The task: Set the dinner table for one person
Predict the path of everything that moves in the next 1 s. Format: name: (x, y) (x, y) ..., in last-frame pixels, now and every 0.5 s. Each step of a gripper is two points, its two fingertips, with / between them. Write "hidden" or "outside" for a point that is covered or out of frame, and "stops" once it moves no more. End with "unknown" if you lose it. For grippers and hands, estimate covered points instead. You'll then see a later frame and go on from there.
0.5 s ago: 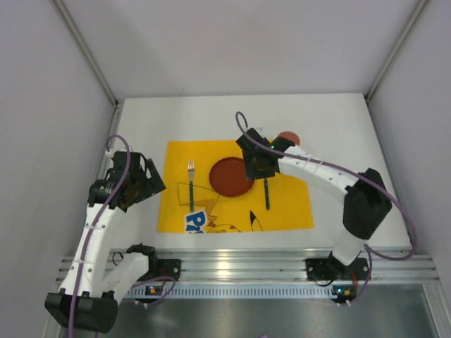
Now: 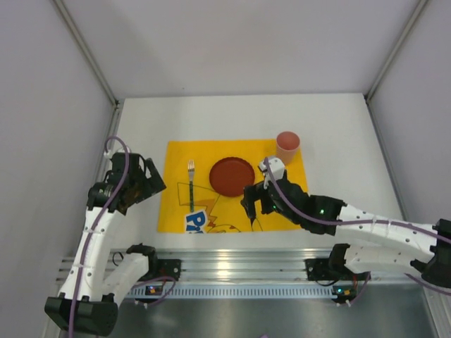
robot's left gripper: (138, 198)/(161, 185) (138, 175)/(161, 163) (138, 166)/(160, 152)
robot's right gripper: (242, 200)/(265, 189) (258, 207)/(279, 197) (275, 210)/(296, 202)

